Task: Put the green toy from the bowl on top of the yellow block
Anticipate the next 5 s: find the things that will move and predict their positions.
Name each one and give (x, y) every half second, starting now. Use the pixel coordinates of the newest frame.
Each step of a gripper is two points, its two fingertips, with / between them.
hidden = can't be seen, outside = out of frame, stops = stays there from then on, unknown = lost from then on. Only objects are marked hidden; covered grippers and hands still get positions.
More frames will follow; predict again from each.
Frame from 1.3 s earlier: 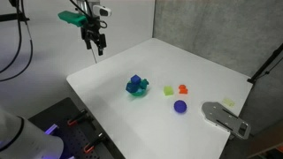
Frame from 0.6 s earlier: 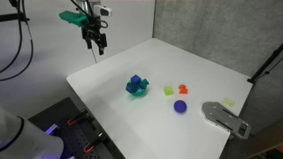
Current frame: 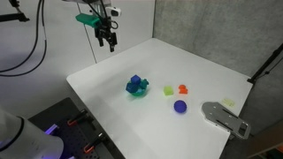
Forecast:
gripper: (112, 52)/(103, 47) (124, 54)/(115, 49) (136, 61)/(128, 56) (142, 70)/(135, 64) (143, 73)/(136, 66) (147, 78)/(140, 72) (148, 81)/(142, 74) (148, 84)/(141, 78) (149, 85)/(143, 80) (147, 84)/(145, 82) (148, 77)/(146, 75)

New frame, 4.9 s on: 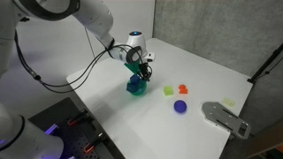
dark green toy: (143, 81) (148, 76) (155, 81) (163, 82) (167, 82) (165, 82) (154, 87) stops
gripper: (147, 80)/(145, 78) (151, 75)/(149, 73) (159, 80)/(157, 78) (166, 82)/(164, 79) (169, 80)/(167, 78) (172, 79)/(169, 76) (171, 76)/(165, 69) (161, 71)/(155, 64) (155, 67)/(148, 61) (145, 63)/(137, 57) (135, 53)/(125, 48)

